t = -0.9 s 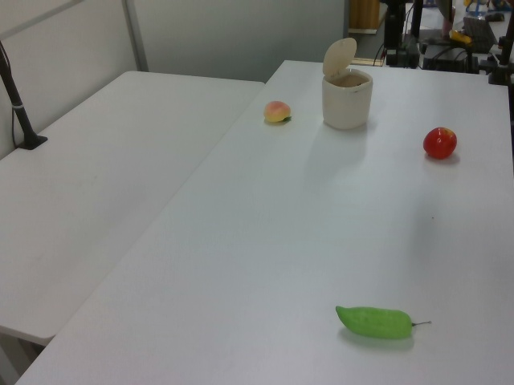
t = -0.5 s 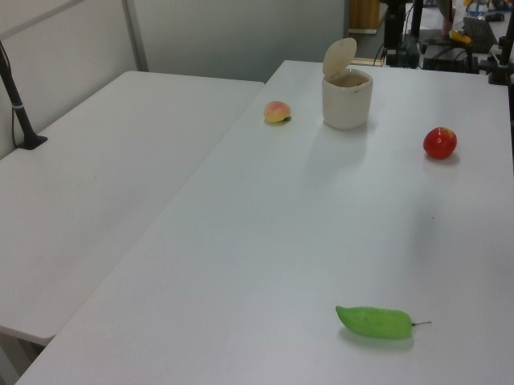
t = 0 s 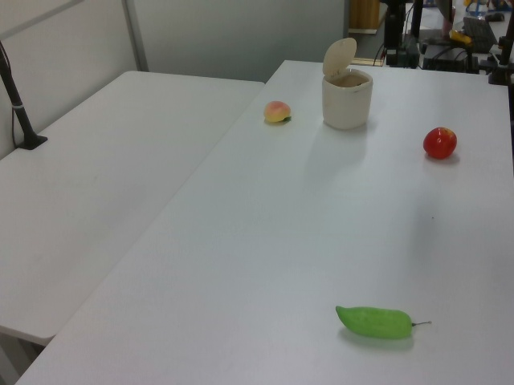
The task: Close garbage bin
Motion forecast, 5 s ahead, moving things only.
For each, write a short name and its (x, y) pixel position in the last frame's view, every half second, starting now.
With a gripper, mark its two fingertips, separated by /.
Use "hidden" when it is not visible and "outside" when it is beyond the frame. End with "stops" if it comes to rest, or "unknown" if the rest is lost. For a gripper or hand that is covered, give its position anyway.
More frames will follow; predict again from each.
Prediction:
gripper: (397, 45)/(392, 63) (397, 45)/(392, 63) (389, 45)/(380, 61) (385, 45)/(373, 59) (380, 57)/(376, 61) (379, 58)/(379, 58) (369, 44)/(369, 44) (355, 26)/(355, 26) (346, 22)/(346, 22) (342, 29)/(341, 29) (341, 39)/(341, 39)

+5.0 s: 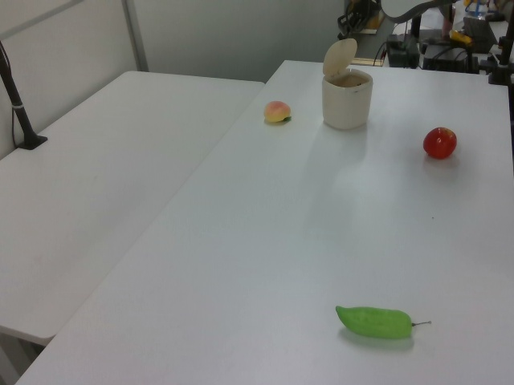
white garbage bin lid: (340, 59) (343, 62) (346, 71) (347, 76) stops
gripper: (341, 39)/(341, 39) (348, 50)/(347, 51) (357, 64)/(356, 64) (358, 73)/(357, 74) (358, 79)/(358, 79) (358, 80)/(358, 80) (358, 80)/(358, 80) (352, 72)/(352, 73) (348, 67)/(348, 67) (380, 66)/(380, 66) (399, 52)/(396, 61)

